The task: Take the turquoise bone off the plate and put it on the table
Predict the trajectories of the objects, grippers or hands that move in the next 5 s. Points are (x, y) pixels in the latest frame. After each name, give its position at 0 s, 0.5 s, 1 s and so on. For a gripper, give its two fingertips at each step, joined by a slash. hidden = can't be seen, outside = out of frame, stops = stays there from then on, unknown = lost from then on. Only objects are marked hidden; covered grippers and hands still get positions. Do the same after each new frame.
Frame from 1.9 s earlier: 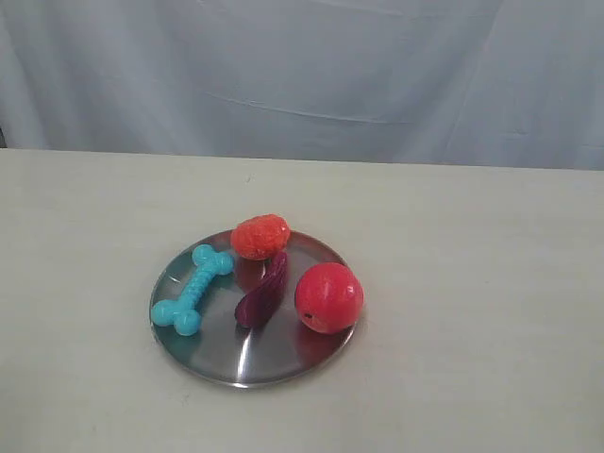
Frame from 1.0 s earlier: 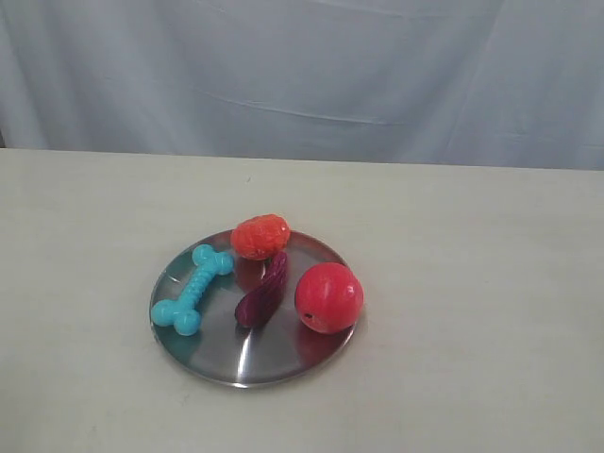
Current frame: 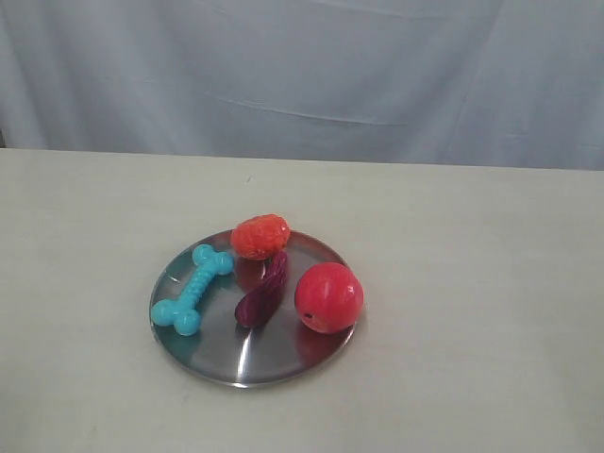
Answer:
turquoise toy bone: (192, 289) (192, 289) (192, 289) (192, 289) (192, 289) (192, 289) (194, 289) (193, 286) (185, 269) (144, 185) (130, 65)
round metal plate: (255, 308) (255, 308) (255, 308) (255, 308) (255, 308) (255, 308) (256, 307) (256, 305) (255, 292) stops
red toy apple: (328, 297) (328, 297) (328, 297) (328, 297) (328, 297) (328, 297) (330, 297) (330, 291) (325, 250) (313, 241) (322, 243)
orange-red toy strawberry: (260, 237) (260, 237) (260, 237) (260, 237) (260, 237) (260, 237) (261, 237) (260, 236) (245, 227) stops
purple toy sweet potato: (262, 293) (262, 293) (262, 293) (262, 293) (262, 293) (262, 293) (264, 292) (264, 290) (263, 277) stops
robot's right gripper: outside (309, 178)/(309, 178) (207, 225)/(229, 222) (137, 271)/(185, 268) (148, 299)/(192, 295) (166, 279)/(209, 275) (173, 293)/(212, 289) (176, 295)/(208, 292) (167, 275)/(192, 272) (125, 186)/(153, 185) (102, 46)/(136, 44)

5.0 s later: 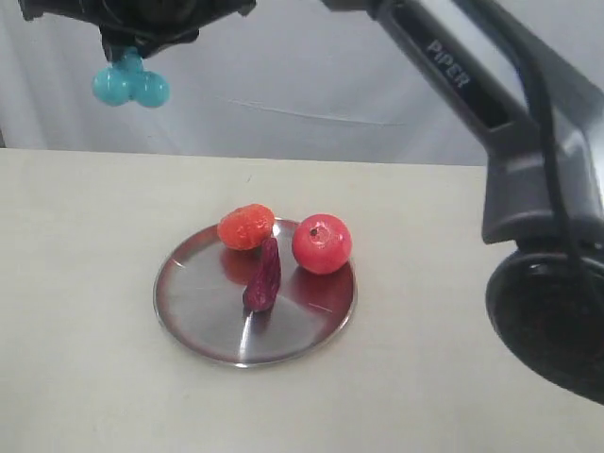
turquoise toy bone: (130, 65) hidden hidden hidden (408, 282) (404, 296) (400, 310) (399, 317) stops
robot's right gripper: (102, 46)/(136, 44) outside outside (457, 233)/(480, 229) (396, 281)/(418, 282) (379, 313)/(402, 313) (384, 310)/(406, 309) (384, 320)/(427, 315) (461, 163)/(463, 163) outside outside

